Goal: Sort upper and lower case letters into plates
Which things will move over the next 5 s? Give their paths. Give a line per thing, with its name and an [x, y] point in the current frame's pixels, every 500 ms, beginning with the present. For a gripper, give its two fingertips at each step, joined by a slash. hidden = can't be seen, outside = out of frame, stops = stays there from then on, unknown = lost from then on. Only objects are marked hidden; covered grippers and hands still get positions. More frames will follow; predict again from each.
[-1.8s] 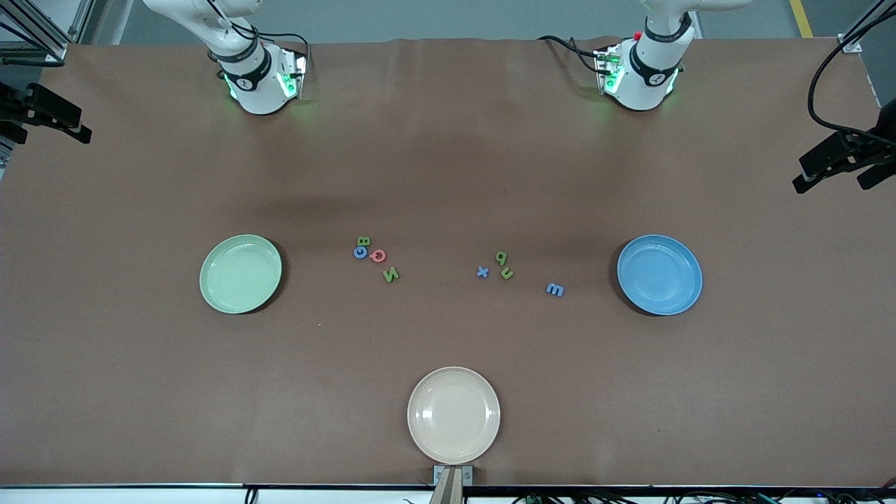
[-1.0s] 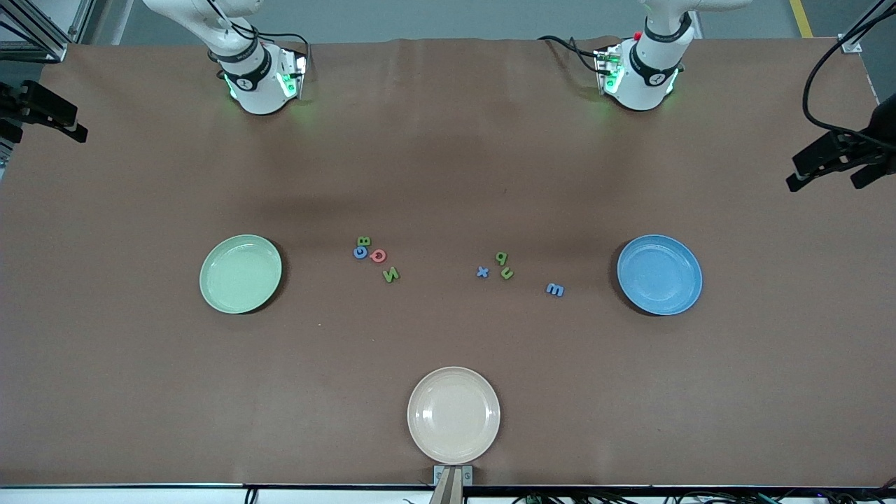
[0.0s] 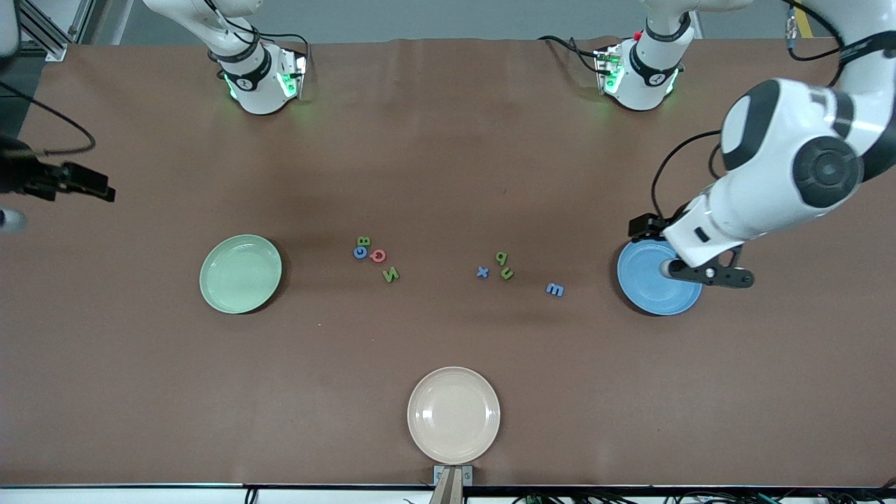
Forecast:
robot's left gripper: [633, 239]/[680, 246] [576, 261]/[617, 270] [549, 268]/[588, 280] [538, 279]/[573, 291] [542, 281]/[570, 292] [542, 284]/[566, 293] [547, 287]/[562, 293] [565, 287]/[580, 292] [623, 268]/[640, 271] [650, 261]/[666, 265] [661, 262]/[677, 267]
robot's right gripper: [57, 196]/[112, 197] [140, 230]/[187, 233] [263, 250]/[308, 243] [326, 259]/[365, 250] [354, 269]/[389, 259] [373, 277]/[402, 266] [375, 278]/[403, 268] [380, 279]/[403, 271] [379, 282]/[391, 278] [292, 294]/[305, 289] [204, 284]/[217, 278]

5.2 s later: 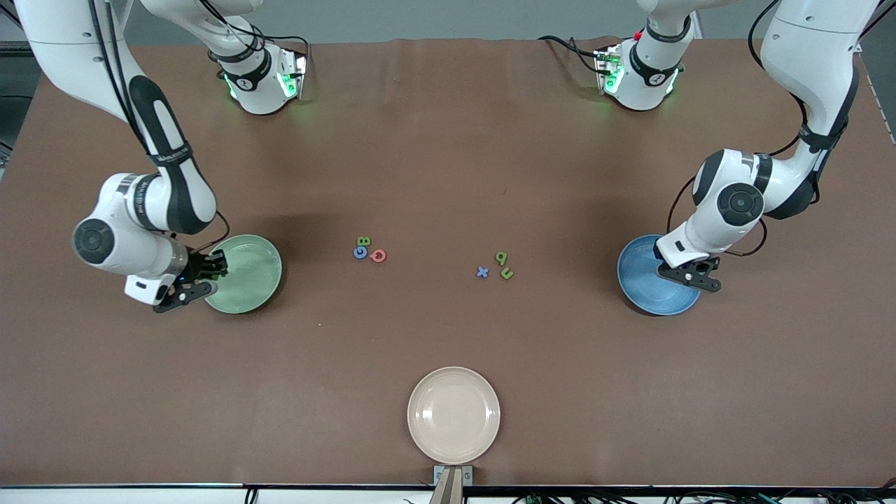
robot's left gripper: [664, 264]/[680, 269] [656, 267]/[678, 274] [621, 267]/[660, 274] [568, 277]/[603, 264] [522, 276]/[550, 255] [500, 285]/[527, 263] [494, 286]/[520, 265] [498, 285]/[516, 271] [496, 283]/[513, 269] [498, 280]/[508, 273] [517, 277]/[525, 271]
robot's right gripper: [212, 276]/[224, 270] [238, 262]/[249, 256] [225, 260]/[256, 246] [253, 255]/[290, 250] [310, 252]/[347, 253] [339, 260]/[361, 260] [342, 263]/[363, 264] [344, 265]/[366, 265] [349, 264]/[370, 265] [355, 259]/[377, 260] [355, 248]/[377, 250]

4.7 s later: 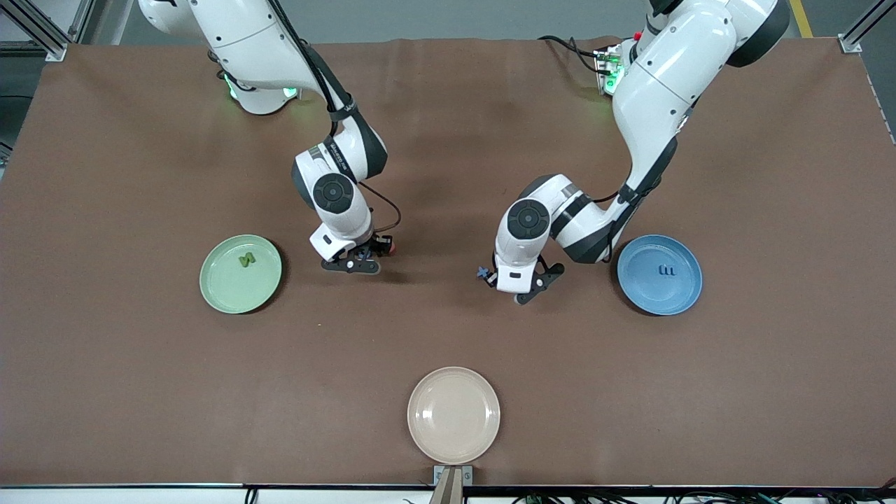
robot's left gripper: [500, 280]/[508, 273] [541, 275]/[551, 269] [620, 271]/[631, 267] [646, 272]/[656, 270] [644, 266]/[654, 265] [627, 274]/[662, 271] [561, 271]/[599, 272] [520, 256]/[556, 266] [488, 257]/[523, 268] [490, 257]/[516, 265] [492, 257]/[511, 263]
robot's right gripper: [358, 252]/[379, 253] [355, 248]/[376, 249] [354, 253]/[373, 255] [354, 254]/[373, 255] [356, 255]/[369, 255] [286, 266]/[300, 265] [239, 273]/[253, 271] [248, 273]/[263, 270] [247, 270]/[283, 266] [322, 247]/[358, 253] [347, 241]/[370, 245]

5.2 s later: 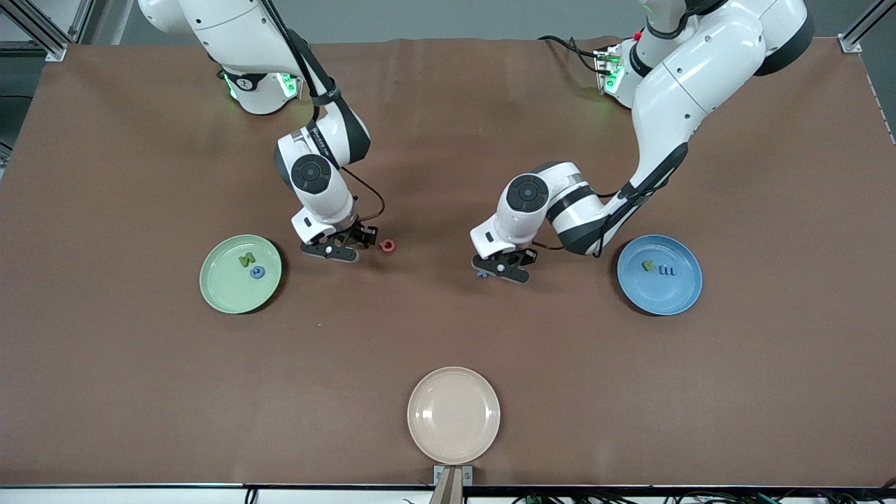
robot's left gripper: [494, 259]/[508, 263] [496, 260]/[506, 263] [524, 265]/[534, 268] [600, 276]/[611, 280] [653, 287]/[664, 291] [660, 292]/[671, 297] [660, 292]/[676, 299] [621, 275]/[659, 287] [549, 261]/[589, 268] [485, 253]/[522, 256] [464, 262]/[501, 265]
robot's right gripper: [345, 241]/[367, 245] [351, 238]/[373, 242] [351, 239]/[374, 243] [355, 238]/[377, 242] [359, 235]/[381, 239] [357, 237]/[379, 241] [354, 238]/[375, 243] [354, 242]/[367, 244] [295, 259]/[309, 260] [235, 276]/[248, 275] [219, 288]/[233, 285]

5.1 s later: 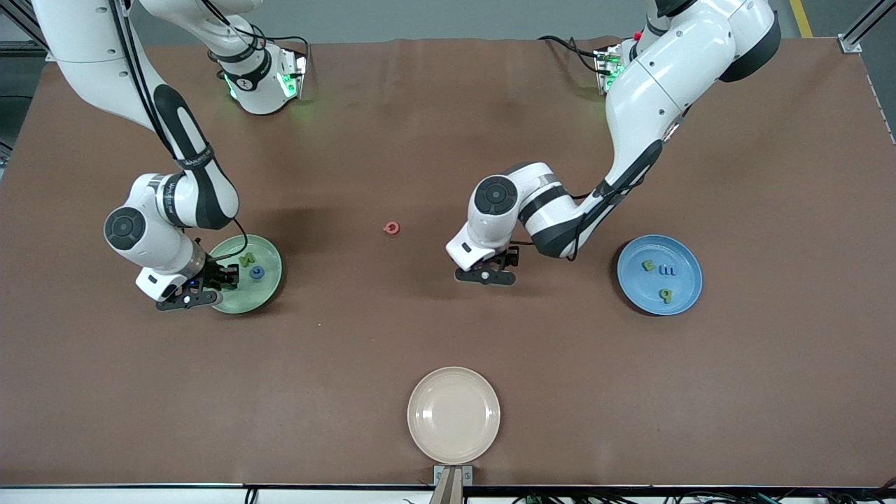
robot's left gripper: [464, 264]/[500, 267] [466, 271]/[496, 275] [470, 273]/[490, 276] [474, 275]/[485, 277] [476, 276]/[487, 277] [513, 282]/[523, 284] [593, 278]/[604, 280] [634, 283]/[646, 286] [638, 281]/[649, 284] [633, 280]/[661, 288] [636, 286]/[676, 296]
robot's right gripper: [220, 288]/[233, 285] [211, 286]/[246, 280] [277, 264]/[314, 264] [345, 245]/[380, 249] [370, 239]/[404, 242] [377, 235]/[409, 236] [379, 233]/[410, 232] [389, 230]/[406, 229] [386, 230]/[402, 229] [329, 231]/[346, 230] [245, 243]/[263, 240]

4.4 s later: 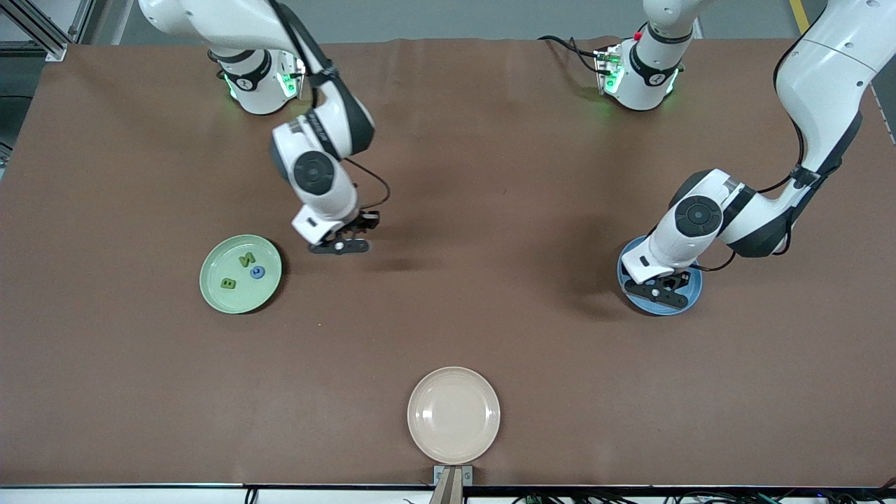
robot's left gripper: [633, 280]/[656, 287] [635, 285]/[674, 295] [641, 287]/[681, 297] [644, 288]/[684, 296] [621, 284]/[660, 290] [631, 282]/[672, 288] [672, 269]/[717, 271] [741, 216]/[796, 214] [798, 181]/[857, 178] [802, 176]/[863, 174] [808, 177]/[870, 176]
robot's right gripper: [346, 230]/[363, 229] [261, 241]/[278, 237] [212, 259]/[229, 254] [213, 266]/[229, 262] [207, 269]/[231, 263] [195, 269]/[233, 262] [135, 246]/[181, 241] [82, 231]/[133, 229] [60, 230]/[111, 228] [44, 230]/[98, 228] [45, 231]/[99, 228]

